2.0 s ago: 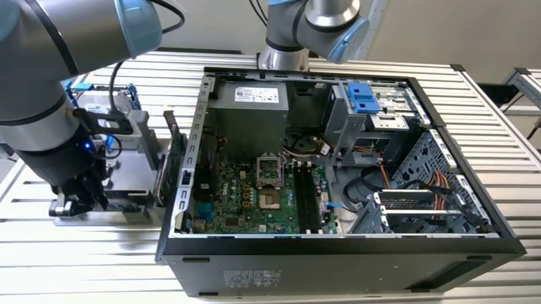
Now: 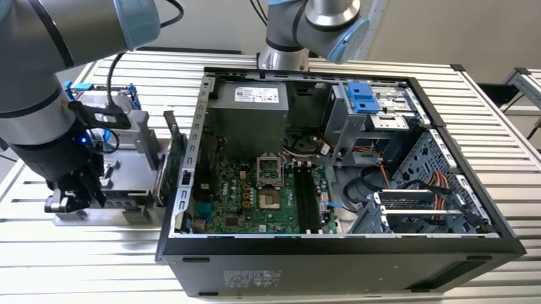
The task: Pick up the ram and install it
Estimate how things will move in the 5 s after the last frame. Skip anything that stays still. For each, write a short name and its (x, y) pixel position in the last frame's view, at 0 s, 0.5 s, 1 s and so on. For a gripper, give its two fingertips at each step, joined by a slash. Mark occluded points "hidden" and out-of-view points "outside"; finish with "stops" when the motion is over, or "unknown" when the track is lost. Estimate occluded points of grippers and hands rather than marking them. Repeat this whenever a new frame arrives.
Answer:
RAM stick: (97, 203) (96, 203) (96, 202) (95, 201) (94, 200) (94, 199) (93, 198) (93, 197) stops
gripper: (99, 204)/(99, 204) (98, 203)/(98, 203) (97, 202)/(97, 202) (96, 201)/(96, 201) (95, 200)/(95, 200) (95, 199)/(95, 199) (94, 198)/(94, 198) (93, 197)/(93, 197) stops

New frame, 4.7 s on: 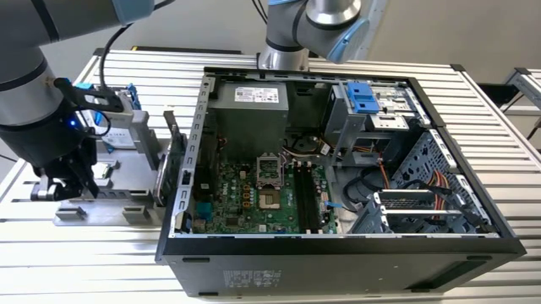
RAM stick: (90, 195) (90, 194) (89, 193) (88, 192) (87, 191) (86, 189) (84, 188) (83, 186) (82, 185) stops
gripper: (91, 195)/(91, 195) (91, 194)/(91, 194) (90, 193)/(90, 193) (89, 191)/(89, 191) (88, 190)/(88, 190) (87, 189)/(87, 189) (86, 188)/(86, 188) (85, 186)/(85, 186) (84, 185)/(84, 185) stops

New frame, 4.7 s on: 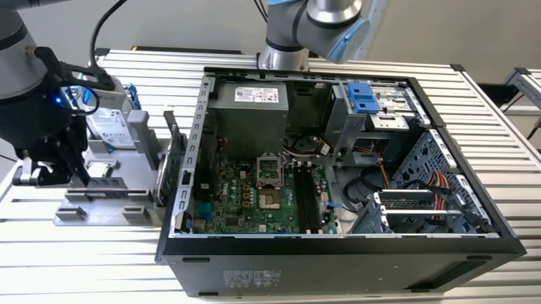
RAM stick: (80, 183) (79, 182) (78, 180) (76, 179) (75, 177) (74, 176) (73, 174) (72, 173) (71, 171) stops
gripper: (82, 183)/(82, 183) (81, 181)/(81, 181) (80, 180)/(80, 180) (79, 178)/(79, 178) (78, 177)/(78, 177) (77, 176)/(77, 176) (76, 175)/(76, 175) (75, 173)/(75, 173) (74, 172)/(74, 172) stops

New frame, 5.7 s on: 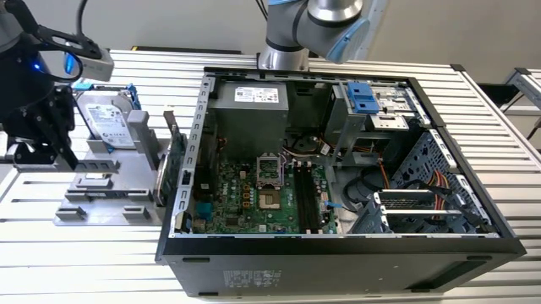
RAM stick: (66, 166) (65, 164) (63, 163) (62, 160) (60, 158) (59, 157) (57, 155) (56, 153) (54, 150) (52, 148) (51, 146)
gripper: (70, 166)/(70, 166) (68, 164)/(68, 164) (67, 162)/(67, 162) (66, 161)/(66, 161) (64, 159)/(64, 159) (62, 156)/(62, 156) (61, 154)/(61, 154) (59, 152)/(59, 152) (57, 150)/(57, 150) (56, 148)/(56, 148) (54, 146)/(54, 146)

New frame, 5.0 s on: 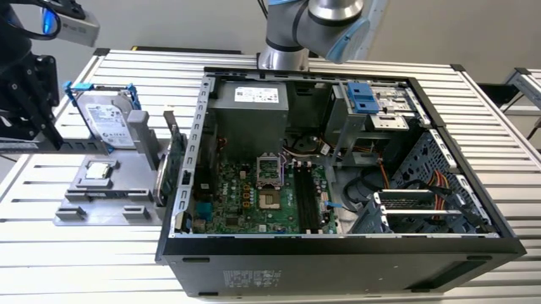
gripper: (54, 146)/(54, 146) (53, 144)/(53, 144) (51, 142)/(51, 142) (50, 140)/(50, 140) (49, 139)/(49, 139) (49, 139)/(49, 139) (51, 139)/(51, 139) (54, 139)/(54, 139) (57, 139)/(57, 139) (61, 139)/(61, 139) (65, 139)/(65, 139)

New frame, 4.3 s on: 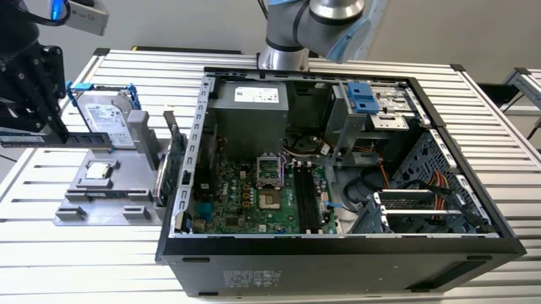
RAM stick: (52, 140) (55, 140) (59, 140) (63, 140) (67, 140) (71, 140) (76, 140) (80, 140) (85, 140) (91, 140) (94, 140)
gripper: (60, 139)/(60, 139) (64, 139)/(64, 139) (67, 139)/(67, 139) (71, 139)/(71, 139) (75, 139)/(75, 139) (80, 139)/(80, 139) (84, 139)/(84, 139) (89, 139)/(89, 139) (93, 139)/(93, 139) (98, 140)/(98, 140) (103, 140)/(103, 140)

